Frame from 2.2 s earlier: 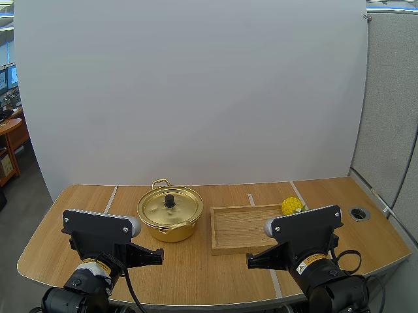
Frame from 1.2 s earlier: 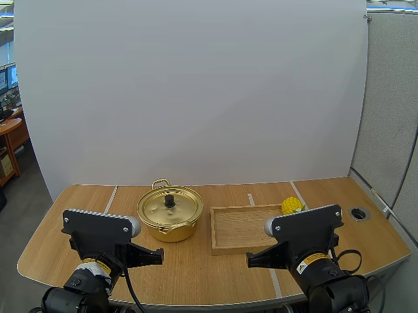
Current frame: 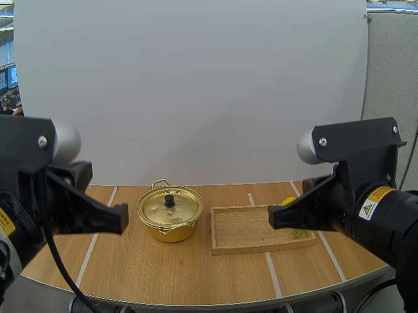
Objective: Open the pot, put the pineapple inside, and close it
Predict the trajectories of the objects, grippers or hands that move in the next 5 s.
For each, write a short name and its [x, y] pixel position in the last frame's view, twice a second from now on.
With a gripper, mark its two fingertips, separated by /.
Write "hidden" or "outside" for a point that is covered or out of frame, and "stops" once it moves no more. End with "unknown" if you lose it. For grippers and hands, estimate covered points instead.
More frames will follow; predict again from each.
left gripper: [84, 173]/[88, 173] [88, 192]/[92, 192] [112, 180]/[115, 181] [134, 182]/[137, 183] [134, 186]/[151, 189] [128, 187]/[161, 198] [140, 189]/[168, 202] [152, 185]/[173, 196] [157, 188]/[175, 198] [158, 193]/[176, 204] [160, 196]/[178, 205]
right gripper: [307, 186]/[311, 186] [308, 196]/[312, 196] [300, 197]/[304, 196] [296, 202]/[300, 201] [291, 214]/[307, 209] [283, 223]/[317, 212] [279, 224]/[318, 211] stops

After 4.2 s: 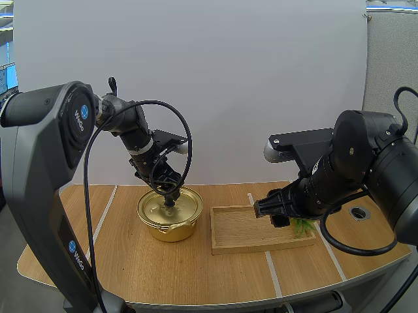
gold pot lid with black knob: [170, 206] [170, 206] [170, 206] [169, 200] [166, 184] [159, 145] [145, 73] [131, 1] [126, 0] stops
left gripper: [157, 192]/[176, 203] [159, 194]/[177, 205] [160, 197]/[178, 206] [161, 192]/[177, 199] [162, 176]/[172, 181] [156, 139]/[164, 142] [142, 69]/[149, 72] [127, 0]/[135, 1] outside outside outside
right gripper: [278, 224]/[317, 211] [278, 224]/[317, 211] [278, 224]/[317, 211] [278, 224]/[317, 211] [278, 224]/[317, 211] [278, 224]/[317, 211] [278, 224]/[317, 211] [278, 224]/[317, 211] [281, 217]/[318, 207] [275, 212]/[309, 202] [276, 208]/[307, 199]

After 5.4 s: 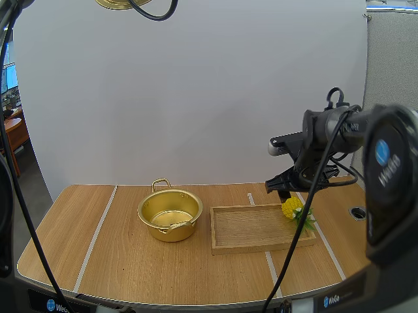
yellow toy pineapple: [297, 214] [297, 214] [297, 214] [297, 214] [297, 214] [298, 214] [262, 201] [213, 192] [182, 192] [175, 197] [175, 205]
right gripper: [283, 201]/[310, 193] [283, 203]/[308, 195] [282, 204]/[307, 197] [281, 209]/[305, 203] [280, 212]/[304, 205] [281, 212]/[303, 205] [243, 200]/[266, 192] [191, 193]/[216, 182] [159, 194]/[184, 183] [154, 200]/[178, 189] [155, 208]/[178, 197]

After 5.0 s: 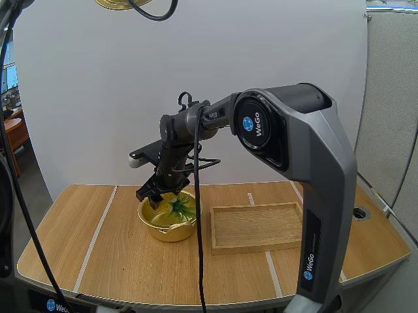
yellow toy pineapple: [175, 205] [172, 211] [172, 212] stops
right gripper: [155, 208]/[178, 197] [157, 215]/[178, 203] [156, 216]/[179, 204] [155, 215]/[178, 203] [153, 200]/[177, 188] [153, 175]/[180, 162] [172, 172]/[195, 161] [187, 173]/[197, 168] [184, 185]/[187, 183] [179, 196]/[182, 194] [179, 192]/[183, 190]

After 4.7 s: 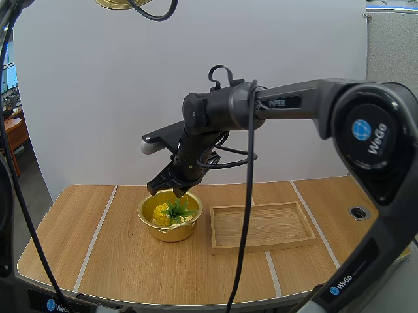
gold pot lid with black knob: [124, 0] [124, 0] [124, 0] [124, 0] [124, 0] [124, 1] [126, 8] [124, 23] [128, 54] [137, 102] [149, 145]
left gripper: outside outside outside outside outside outside outside [119, 15]/[129, 20] [123, 48]/[133, 53] [133, 95]/[143, 100] [145, 139]/[154, 143]
right gripper: [178, 197]/[182, 195] [180, 189]/[184, 187] [182, 182]/[186, 180] [204, 171]/[208, 170] [257, 157]/[261, 155] [301, 145]/[305, 143] [307, 144]/[311, 143] [304, 145]/[308, 144] [283, 170]/[287, 168] [266, 200]/[270, 198] [257, 218]/[261, 217]

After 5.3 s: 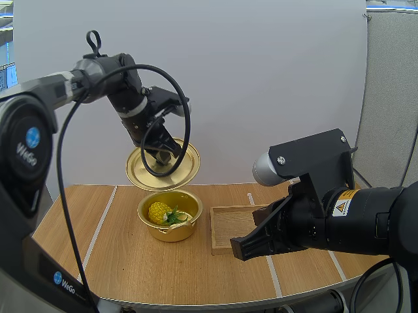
gold pot lid with black knob: [163, 164] [168, 187] [169, 194] [171, 201] [170, 204] stops
left gripper: [159, 158]/[167, 163] [164, 180]/[172, 184] [165, 187]/[173, 191] [167, 195]/[175, 199] [166, 198]/[174, 202] [164, 200]/[173, 205] [157, 198]/[178, 211] [150, 174]/[174, 187] [131, 148]/[161, 152] [114, 131]/[151, 135] [109, 156]/[146, 168]

